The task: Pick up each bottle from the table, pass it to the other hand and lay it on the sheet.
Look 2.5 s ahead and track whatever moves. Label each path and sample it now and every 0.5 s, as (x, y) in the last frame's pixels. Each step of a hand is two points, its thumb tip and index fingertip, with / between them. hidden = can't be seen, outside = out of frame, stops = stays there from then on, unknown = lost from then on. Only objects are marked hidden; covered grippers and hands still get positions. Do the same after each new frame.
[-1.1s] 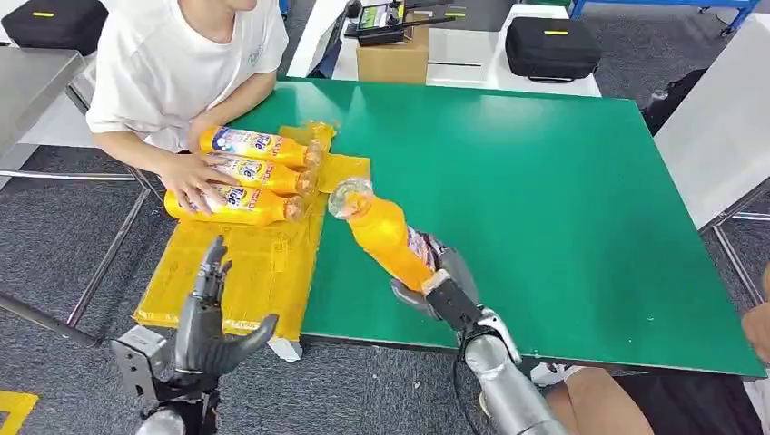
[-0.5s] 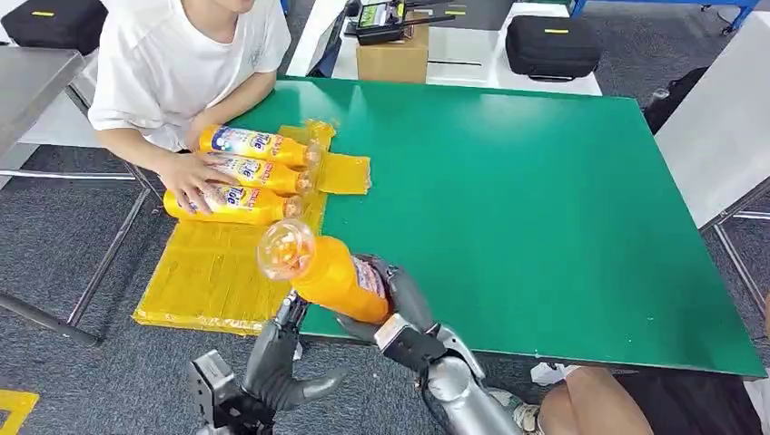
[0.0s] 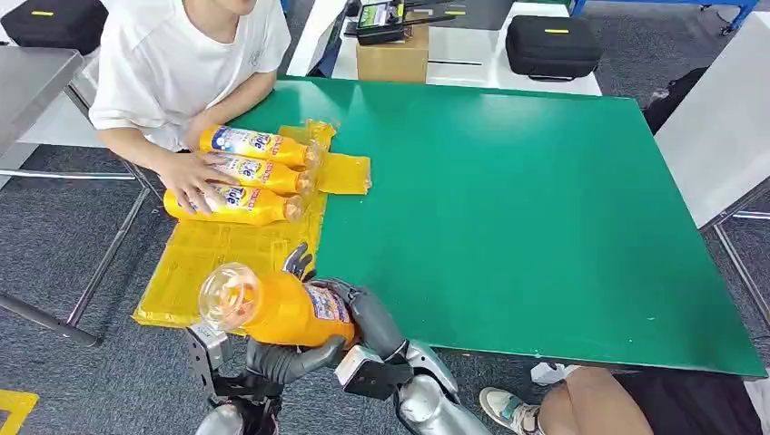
orange detergent bottle: (283, 308) (267, 294) (271, 278) (275, 262) (270, 255) (260, 255)
left robot hand: (340, 341)/(303, 250) (319, 326)/(292, 269) (298, 302)/(280, 254) (276, 279)/(268, 240) (259, 269)/(262, 233) (250, 270)/(258, 231)
right robot hand: (306, 340)/(307, 281) (292, 346)/(292, 267) (300, 350)/(289, 277) (308, 354)/(285, 288) (302, 344)/(276, 293) (303, 343)/(274, 297)
human hand on the left: (229, 159)/(238, 183) (227, 160)/(238, 183) (207, 162)/(213, 184) (186, 164)/(187, 186) (196, 192)/(179, 242) (189, 214)/(171, 271)

